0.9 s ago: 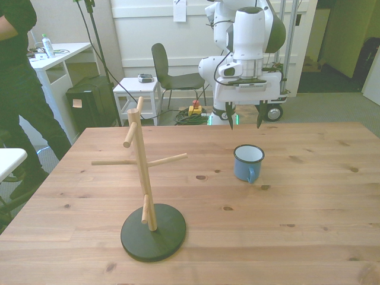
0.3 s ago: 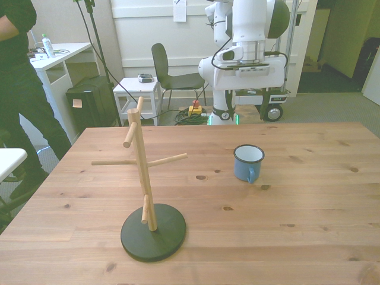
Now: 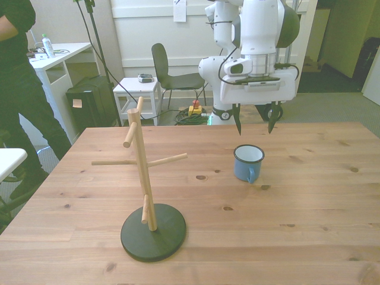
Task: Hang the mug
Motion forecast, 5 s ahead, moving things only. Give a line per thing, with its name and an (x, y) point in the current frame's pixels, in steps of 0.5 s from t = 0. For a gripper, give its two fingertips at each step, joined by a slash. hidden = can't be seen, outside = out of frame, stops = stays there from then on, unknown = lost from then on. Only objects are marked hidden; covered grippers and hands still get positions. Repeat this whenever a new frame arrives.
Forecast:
blue enamel mug: (248, 163) (248, 163) (248, 163) (248, 163) (245, 160) (238, 153) (230, 146) (216, 141) (201, 137) (195, 137) (198, 137)
robot gripper: (240, 135)/(270, 134) (250, 159)/(279, 158) (254, 167)/(282, 167) (252, 166)/(271, 166) (249, 162)/(261, 164) (245, 156)/(253, 157) (241, 149)/(244, 151) (229, 145)/(233, 146) (215, 141)/(220, 142) (210, 141)/(214, 143) (215, 141)/(220, 143)

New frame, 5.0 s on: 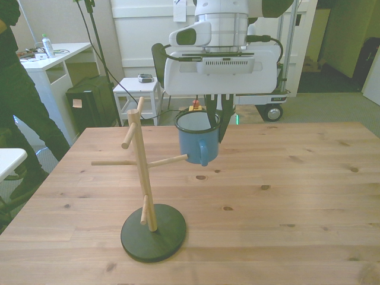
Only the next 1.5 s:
blue enamel mug: (198, 137) (187, 139) (177, 141) (166, 142)
wooden mug tree with dark green base: (144, 185) (144, 182) (143, 180) (143, 177)
robot gripper: (215, 141)/(220, 143) (203, 142)/(208, 144) (191, 143)/(196, 145) (179, 144)/(183, 145)

